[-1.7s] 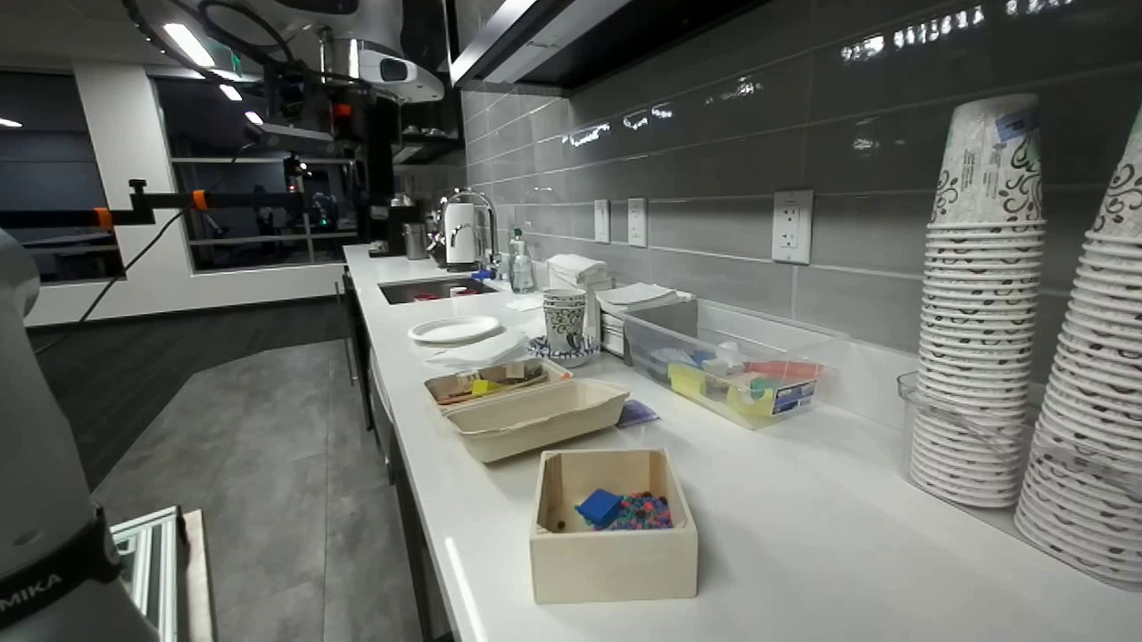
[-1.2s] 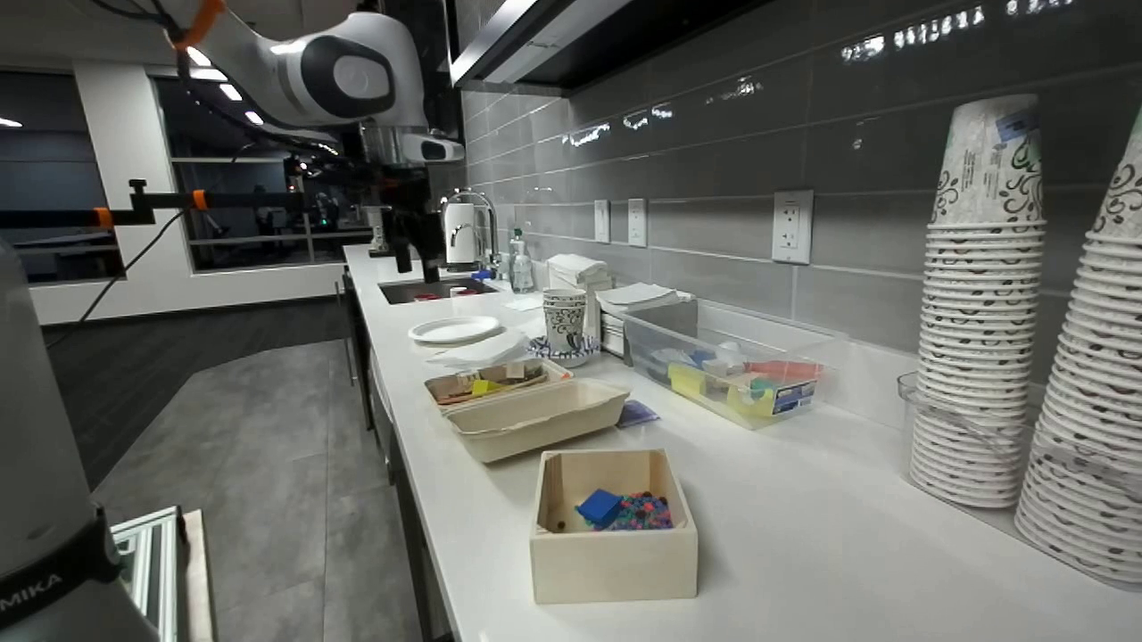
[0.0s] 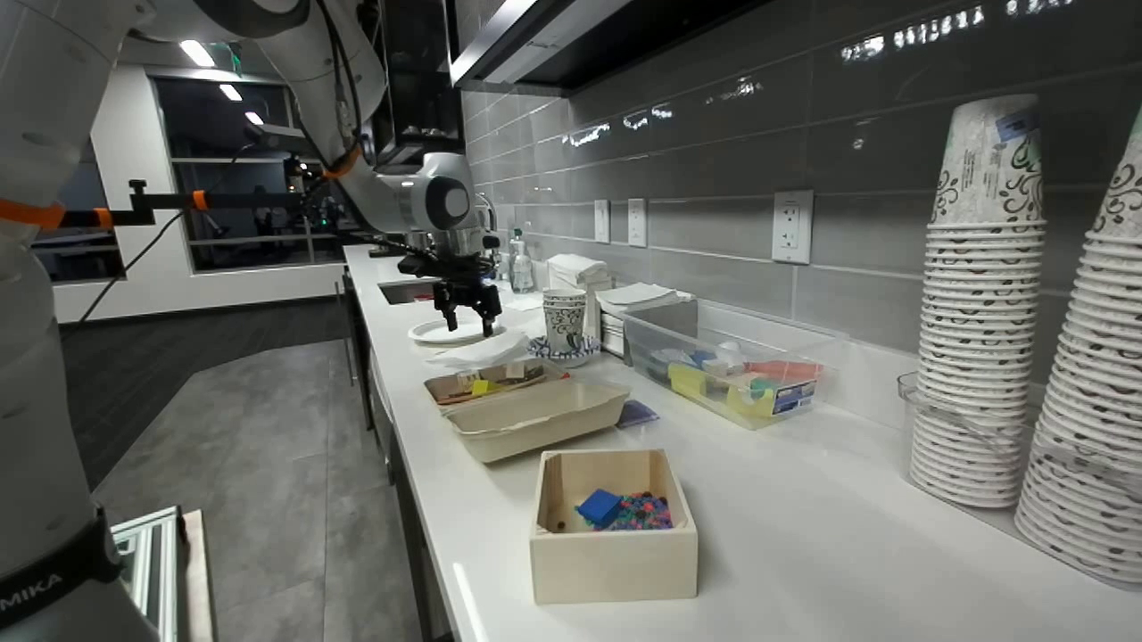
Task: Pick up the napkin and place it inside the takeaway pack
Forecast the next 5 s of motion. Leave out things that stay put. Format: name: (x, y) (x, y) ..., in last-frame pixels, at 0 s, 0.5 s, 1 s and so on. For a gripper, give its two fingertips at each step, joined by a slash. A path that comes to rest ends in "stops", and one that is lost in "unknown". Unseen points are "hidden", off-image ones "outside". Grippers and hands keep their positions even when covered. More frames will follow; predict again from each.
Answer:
white paper napkin: (478, 351) (478, 351) (477, 352) (475, 351) (477, 333) (482, 333) (483, 365) (494, 378) (503, 380) (508, 381) (512, 382)
gripper: (488, 334)/(455, 329) (497, 346)/(464, 342) (497, 351)/(479, 351) (473, 349)/(472, 349) (467, 314)/(467, 314) (495, 325)/(495, 325) (490, 359)/(489, 359) (499, 375)/(499, 375) (509, 381)/(508, 380) (517, 382)/(517, 382) (518, 383)/(511, 378)

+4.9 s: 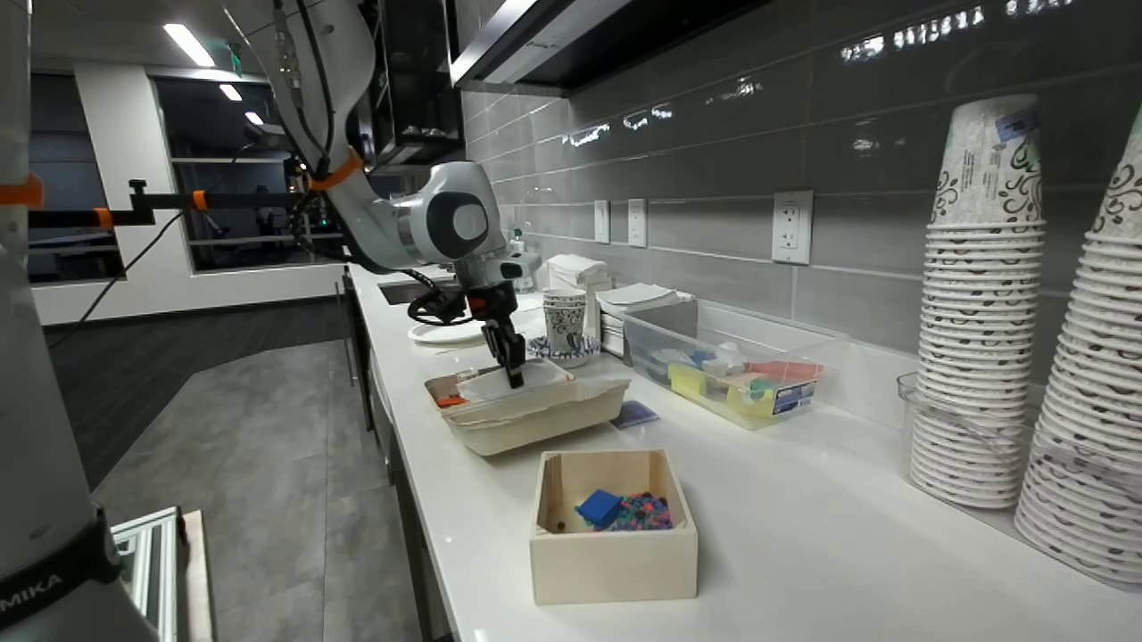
white paper napkin: (512, 382) (508, 374) (501, 371) (498, 371) (501, 371) (506, 371) (510, 371) (506, 370) (499, 366) (491, 359) (485, 371)
gripper: (518, 384)/(513, 380) (517, 369)/(501, 356) (511, 355)/(492, 339) (507, 354)/(493, 343) (500, 372)/(498, 370) (502, 379)/(502, 379) (508, 382)/(508, 381) (506, 383)/(506, 383) (504, 378)/(492, 370) (499, 321)/(474, 312) (478, 283)/(452, 278)

